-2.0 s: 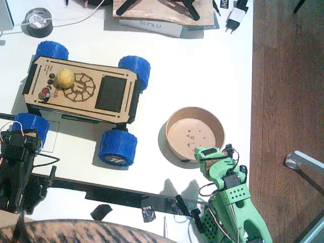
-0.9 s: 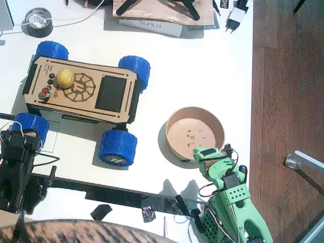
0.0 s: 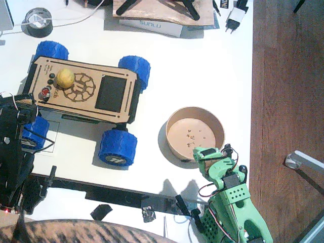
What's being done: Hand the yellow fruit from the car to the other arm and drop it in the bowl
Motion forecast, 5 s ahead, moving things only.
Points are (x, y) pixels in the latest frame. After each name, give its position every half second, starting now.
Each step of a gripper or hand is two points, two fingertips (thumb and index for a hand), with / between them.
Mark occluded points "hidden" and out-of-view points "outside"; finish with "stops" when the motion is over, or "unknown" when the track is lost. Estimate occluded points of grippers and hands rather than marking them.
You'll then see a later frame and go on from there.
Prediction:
yellow fruit: (65, 78) (65, 78) (65, 78) (65, 78) (65, 78) (65, 78) (65, 78) (65, 78) (65, 79) (66, 81) (70, 85)
left gripper: (22, 108)/(32, 110) (16, 97)/(29, 100) (26, 84)/(40, 89) (35, 79)/(49, 85) (45, 75)/(60, 83) (54, 74)/(69, 84) (56, 73)/(70, 85) (58, 73)/(70, 85) (60, 72)/(69, 87) (61, 74)/(70, 89) (65, 76)/(71, 94)

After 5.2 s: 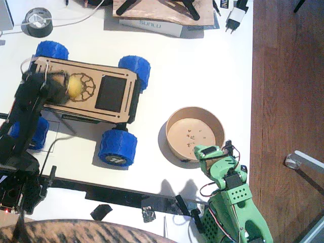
yellow fruit: (72, 86) (97, 121) (127, 154) (124, 167) (121, 180) stops
left gripper: (67, 76)/(71, 96) (93, 110)/(92, 132) (123, 143)/(123, 165) (123, 156)/(120, 178) (122, 169)/(117, 190) stops
right gripper: (195, 147)/(197, 152) (182, 151)/(187, 157) (163, 158)/(169, 157) (150, 173)/(159, 166) (137, 187)/(150, 175) (131, 185)/(145, 175) (123, 181)/(138, 172) (116, 178)/(132, 168) (111, 176)/(127, 167) (110, 175)/(125, 169) (115, 174)/(129, 169)

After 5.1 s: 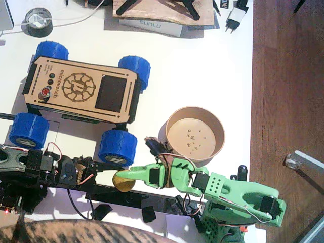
yellow fruit: (124, 181) (124, 180) (124, 180) (124, 179) (124, 178) (125, 176) (129, 170) (132, 164) (157, 132) (180, 119) (195, 115)
left gripper: (125, 169)/(119, 191) (125, 169)/(119, 191) (125, 169)/(119, 191) (125, 168)/(119, 190) (125, 167)/(119, 189) (123, 163)/(120, 189) (121, 154)/(120, 188) (118, 145)/(120, 188) (113, 136)/(119, 180) (75, 136)/(81, 164) (39, 137)/(43, 151)
right gripper: (116, 174)/(130, 169) (115, 180)/(126, 177) (114, 182)/(124, 178) (114, 181)/(124, 179) (115, 181)/(125, 179) (117, 178)/(126, 177) (120, 172)/(129, 171) (124, 166)/(133, 165) (150, 129)/(158, 135) (177, 114)/(181, 125) (198, 108)/(198, 122)

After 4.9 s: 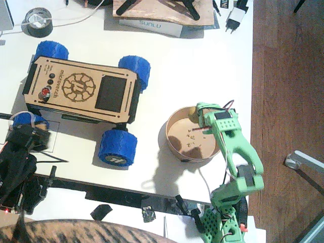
yellow fruit: (197, 114) (188, 120) (179, 125) (171, 131) stops
brown paper bowl: (195, 134) (193, 133) (191, 132) stops
left gripper: (39, 137)/(44, 151) (35, 139)/(40, 149) (30, 142)/(36, 148) (27, 144)/(33, 146) stops
right gripper: (198, 107)/(197, 121) (198, 108)/(199, 124) (199, 109)/(200, 126) (201, 111)/(202, 127) (205, 118)/(206, 132) (206, 126)/(208, 138) (204, 135)/(205, 142) (201, 141)/(203, 147) stops

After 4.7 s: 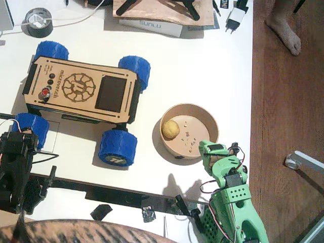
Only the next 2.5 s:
human hand: outside outside outside (308, 13)/(299, 12) (291, 27)/(283, 26) (277, 38)/(271, 36)

